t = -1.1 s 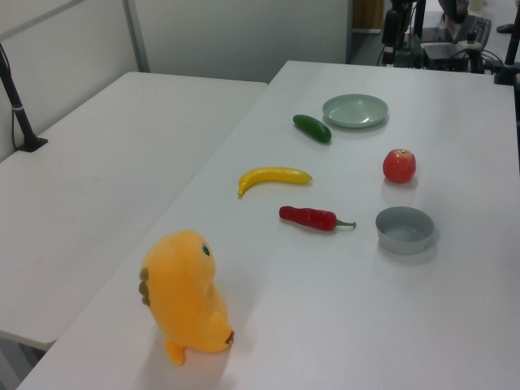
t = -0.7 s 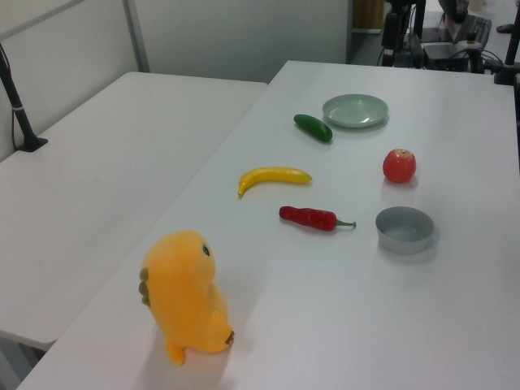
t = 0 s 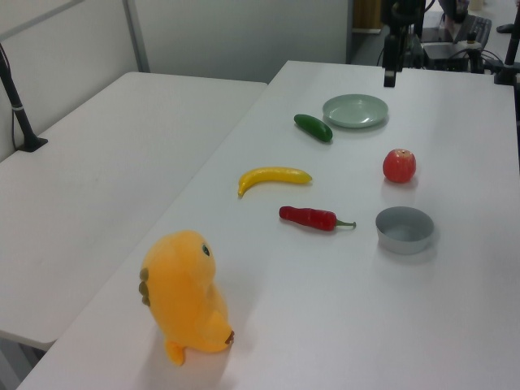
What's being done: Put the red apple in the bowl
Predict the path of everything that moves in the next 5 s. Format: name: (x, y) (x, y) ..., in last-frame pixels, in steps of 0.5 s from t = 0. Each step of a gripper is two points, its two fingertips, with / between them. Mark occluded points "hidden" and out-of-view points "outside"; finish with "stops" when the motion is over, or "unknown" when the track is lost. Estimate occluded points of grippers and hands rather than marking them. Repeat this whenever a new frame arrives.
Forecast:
red apple: (399, 166) (399, 166) (399, 166) (399, 166) (399, 165) (400, 160) (407, 143) (421, 128) (430, 146) (423, 178) (409, 212)
gripper: (397, 72)/(389, 86) (407, 97)/(401, 115) (403, 127)/(397, 145) (403, 145)/(397, 164) (404, 150)/(398, 169) (405, 154)/(400, 170) (410, 130)/(405, 145) (427, 115)/(426, 131) (431, 134)/(433, 152) (421, 167)/(421, 187) (411, 202)/(408, 222)

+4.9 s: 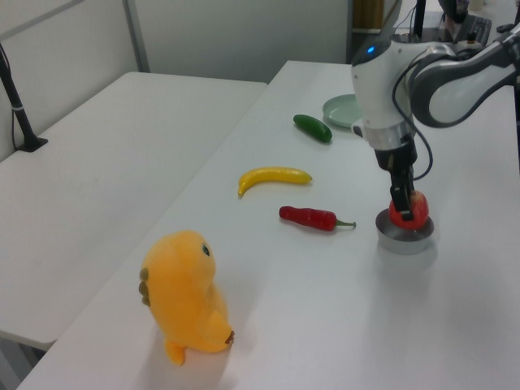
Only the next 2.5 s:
red apple: (409, 210) (409, 217) (407, 223) stops
gripper: (411, 196)/(409, 217) (411, 203)/(409, 225) (409, 195)/(405, 222) (407, 146)/(400, 170) (419, 77)/(406, 96) (399, 62)/(389, 77)

